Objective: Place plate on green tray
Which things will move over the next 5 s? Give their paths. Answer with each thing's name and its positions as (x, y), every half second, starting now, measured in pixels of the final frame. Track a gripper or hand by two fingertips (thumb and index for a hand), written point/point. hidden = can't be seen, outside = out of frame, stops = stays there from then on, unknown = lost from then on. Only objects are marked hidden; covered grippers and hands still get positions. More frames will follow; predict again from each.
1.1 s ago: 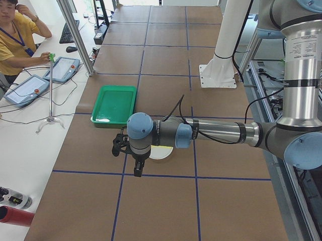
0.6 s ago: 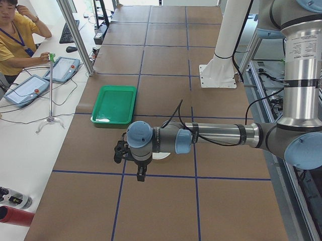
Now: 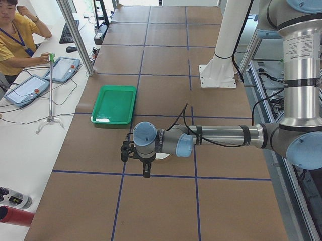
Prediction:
white plate with yellow utensil: (158, 148) (158, 148) (158, 148) (158, 148) (157, 146) (152, 134) (140, 117) (122, 107) (111, 103) (112, 106) (112, 106)
robot gripper: (146, 177)/(147, 174) (151, 171)/(152, 169) (156, 166)/(157, 164) (158, 165)/(158, 163) (159, 163)/(159, 162) (155, 152)/(156, 151) (144, 134)/(145, 132) (126, 121)/(127, 120) (115, 116)/(116, 115) (114, 117)/(115, 116) (116, 124)/(117, 122)
human hand on the left: (19, 14)/(16, 9) (20, 15)/(17, 12) (22, 16)/(18, 16) (32, 35)/(34, 41) (38, 47)/(45, 55) (33, 37)/(37, 41) (28, 31)/(25, 29) (26, 28)/(23, 28) (25, 27)/(22, 28) stops
human hand on the right: (49, 54)/(52, 56) (50, 54)/(52, 56) (50, 54)/(52, 57) (39, 49)/(41, 53) (31, 45)/(33, 50) (31, 41)/(32, 43) (32, 37)/(29, 36) (33, 40)/(33, 44) (34, 42)/(35, 48) stops

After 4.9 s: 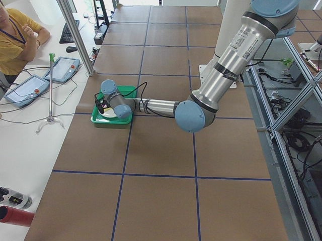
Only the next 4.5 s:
robot gripper: (116, 119)/(116, 117) (118, 136)/(119, 134) (120, 153)/(121, 150) (124, 161)/(125, 158) (128, 170)/(129, 167) (132, 178)/(133, 175) (136, 180)/(138, 177) (141, 182)/(142, 179) (144, 184)/(146, 180) (146, 185)/(147, 181)
human hand on the left: (26, 26)/(22, 27) (27, 26)/(23, 27) (27, 27)/(23, 28) (28, 28)/(24, 28) (29, 29)/(24, 29) (30, 31)/(26, 32) (39, 40)/(37, 44) (47, 48)/(47, 55) (50, 52)/(52, 60) (49, 52)/(52, 59)
human hand on the right: (34, 43)/(35, 49) (34, 43)/(35, 49) (35, 44)/(35, 50) (35, 45)/(35, 51) (34, 47)/(34, 52) (34, 48)/(34, 53) (32, 49)/(33, 53) (30, 49)/(32, 54) stops

